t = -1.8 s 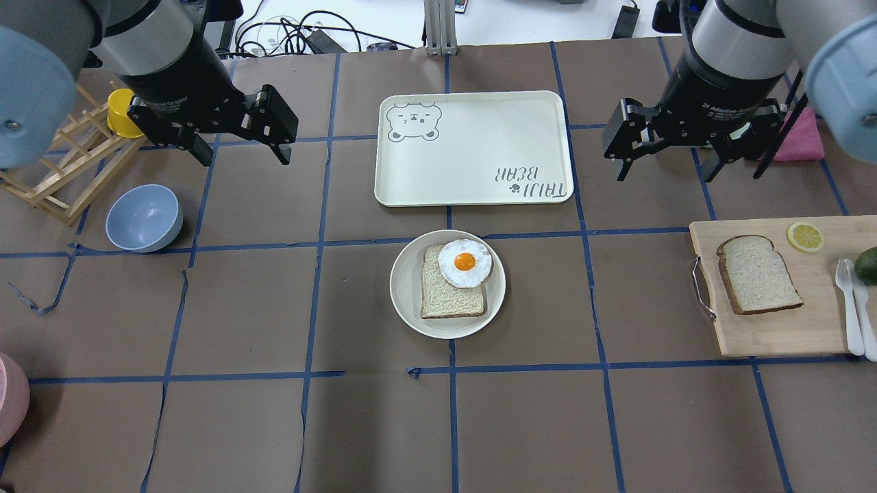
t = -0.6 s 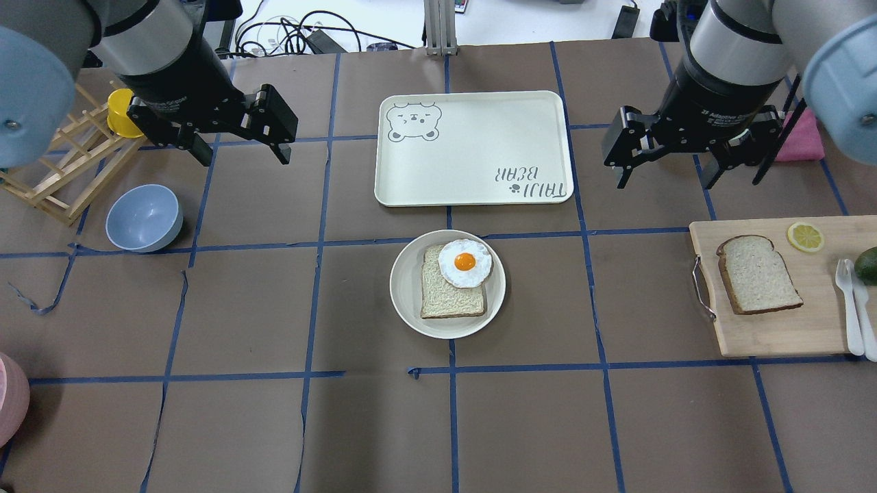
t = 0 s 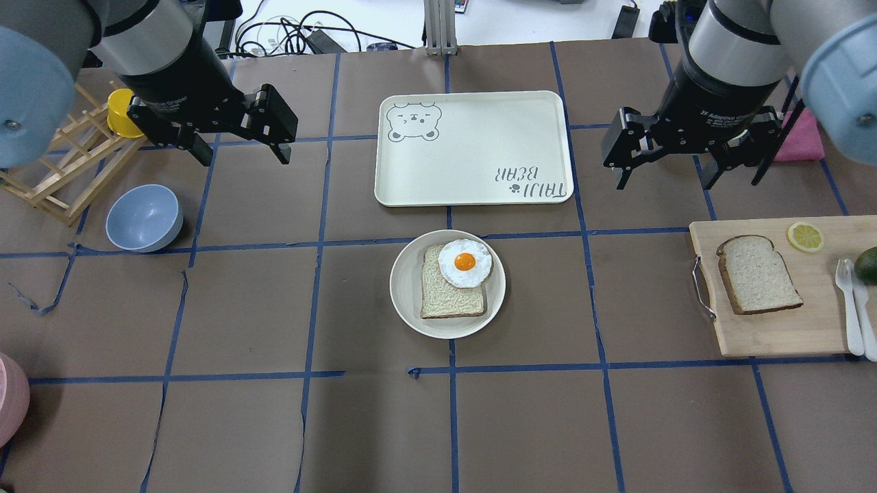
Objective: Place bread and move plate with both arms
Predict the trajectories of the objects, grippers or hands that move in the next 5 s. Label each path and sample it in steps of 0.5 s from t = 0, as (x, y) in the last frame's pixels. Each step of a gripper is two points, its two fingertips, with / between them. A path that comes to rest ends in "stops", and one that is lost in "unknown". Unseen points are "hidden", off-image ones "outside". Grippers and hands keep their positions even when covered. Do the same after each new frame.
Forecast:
robot's right gripper: (622, 182)/(700, 183) (621, 182)/(699, 184) (624, 182)/(702, 184) (627, 184)/(704, 186) (639, 187)/(717, 189) (659, 192)/(734, 198) (695, 205)/(762, 217) (705, 227)/(756, 239) (708, 239)/(752, 249) (709, 241)/(752, 250) (716, 243)/(757, 253)

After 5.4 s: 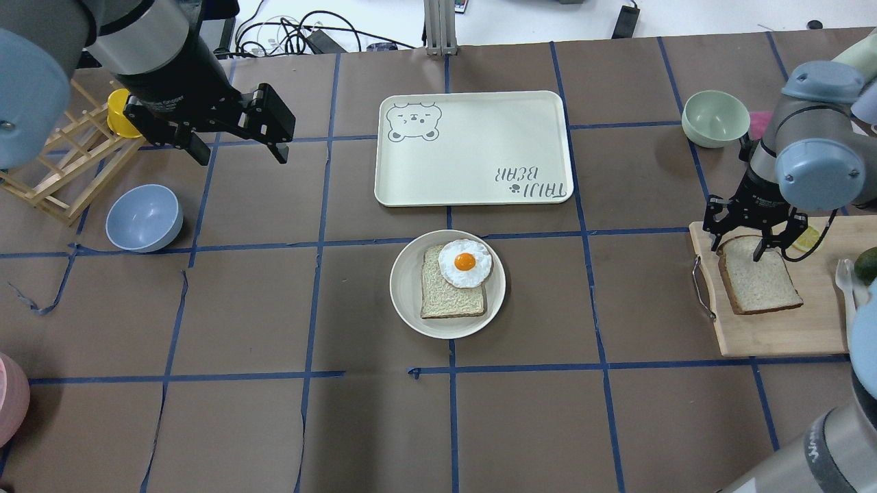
bread slice with dark crust: (758, 274) (764, 277) (765, 279) (713, 255) (660, 232) (590, 219) (479, 230) (459, 254) (460, 267) stops
robot's right gripper: (717, 246)/(755, 256) (724, 249)/(746, 254) (735, 253)/(739, 253) (747, 236)/(751, 237) (706, 189)/(709, 190) (565, 172)/(568, 174) (470, 188)/(472, 190) (451, 218)/(453, 219) (452, 230)/(454, 231) (450, 229)/(455, 233) (436, 207)/(472, 233)

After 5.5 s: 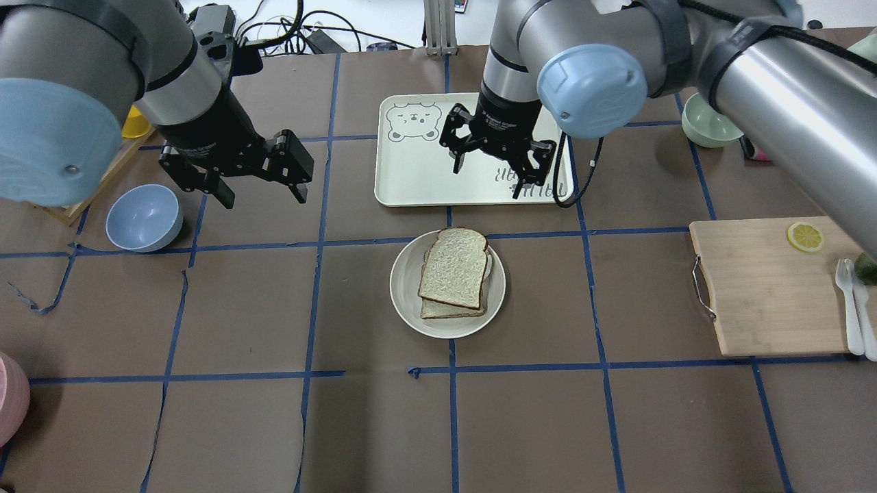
bread slice with dark crust: (455, 268) (455, 268) (455, 268) (452, 268) (447, 265) (443, 261) (446, 245) (441, 217) (439, 179) (448, 150) (460, 140)
round white plate: (447, 283) (447, 283) (447, 283) (445, 283) (444, 282) (443, 279) (446, 261) (443, 236) (443, 199) (452, 167) (465, 155)
pale bread slice: (452, 282) (452, 282) (452, 282) (450, 283) (446, 282) (443, 278) (445, 262) (444, 237) (443, 201) (452, 170) (464, 157)
fried egg: (465, 263) (465, 263) (465, 263) (464, 263) (462, 262) (460, 260) (462, 244) (459, 217) (459, 181) (468, 152) (479, 141)
robot's left gripper: (236, 204)/(302, 198) (294, 266)/(350, 258) (336, 295)/(387, 284) (363, 302)/(404, 293) (386, 300)/(395, 298) (389, 286)/(393, 285) (392, 268)/(394, 268) (388, 249)/(391, 248) (388, 208)/(390, 207) (399, 174)/(401, 173) (414, 164)/(416, 163)
robot's right gripper: (462, 171)/(515, 195) (515, 176)/(585, 186) (590, 168)/(662, 166) (622, 172)/(696, 168) (630, 171)/(706, 168) stops

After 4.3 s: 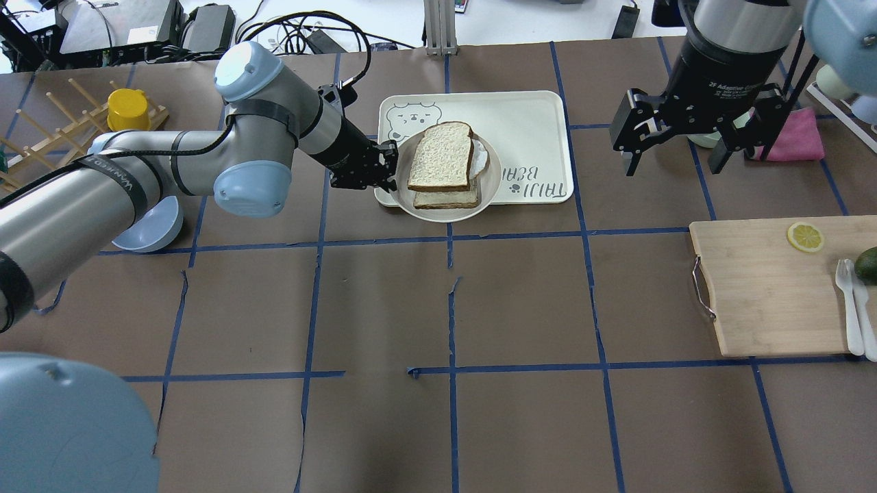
bread slice with dark crust: (441, 156) (457, 141) stops
round white plate: (445, 175) (461, 157) (467, 155) stops
pale bread slice: (445, 178) (461, 159) stops
fried egg: (462, 159) (477, 143) stops
robot's left gripper: (392, 186)/(394, 185) (410, 166)/(412, 165) (416, 164)/(418, 163) (417, 168)/(419, 167) (419, 164)/(420, 163) (414, 162)/(423, 158) (395, 159)/(433, 141) (361, 184)/(409, 167) (305, 186)/(364, 176) (270, 154)/(337, 147) (248, 135)/(318, 127)

